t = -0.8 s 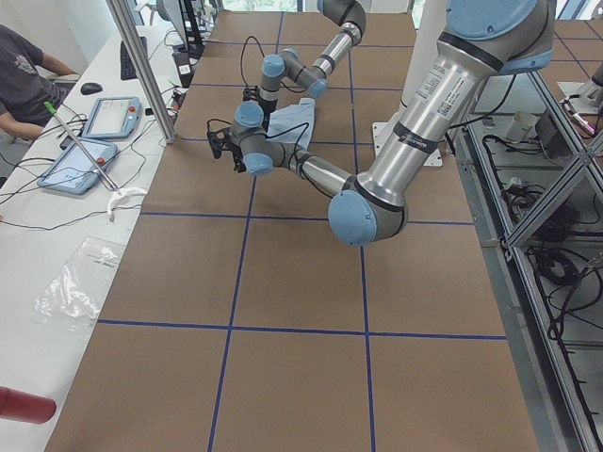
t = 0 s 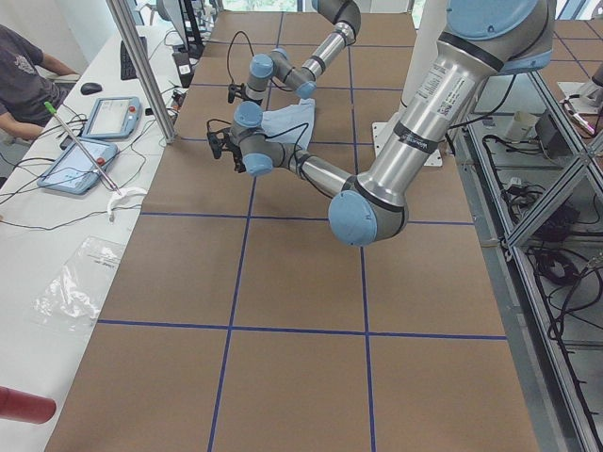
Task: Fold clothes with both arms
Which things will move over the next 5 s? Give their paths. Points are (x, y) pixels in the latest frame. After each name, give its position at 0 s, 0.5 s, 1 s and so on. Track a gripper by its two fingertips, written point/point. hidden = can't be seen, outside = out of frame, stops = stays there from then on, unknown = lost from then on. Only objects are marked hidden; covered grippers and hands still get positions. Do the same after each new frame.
robot's left gripper: (236, 169)/(229, 147) (232, 174)/(227, 151) (222, 194)/(223, 169) (219, 234)/(229, 210) (220, 278)/(239, 254) (233, 310)/(252, 284) (240, 321)/(257, 294) (250, 312)/(264, 284) (261, 323)/(275, 293) stops
robot's right gripper: (247, 134)/(248, 121) (241, 111)/(243, 99) (247, 70)/(247, 59) (260, 42)/(258, 32) (279, 20)/(276, 13) (292, 13)/(290, 6) (299, 13)/(298, 6) (300, 11)/(301, 4) (302, 10)/(304, 5) (302, 7)/(305, 2) (302, 4)/outside

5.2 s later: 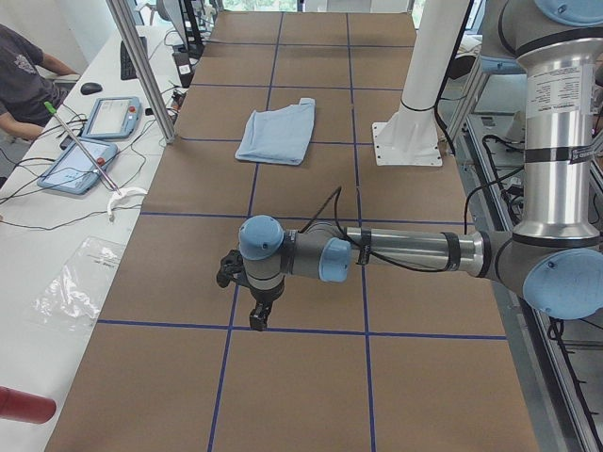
robot's left gripper: (263, 325)/(276, 294) (264, 324)/(277, 293) (270, 319)/(278, 287) (270, 320)/(279, 287) (270, 320)/(279, 287) (270, 320)/(279, 287) (273, 320)/(282, 288) stops

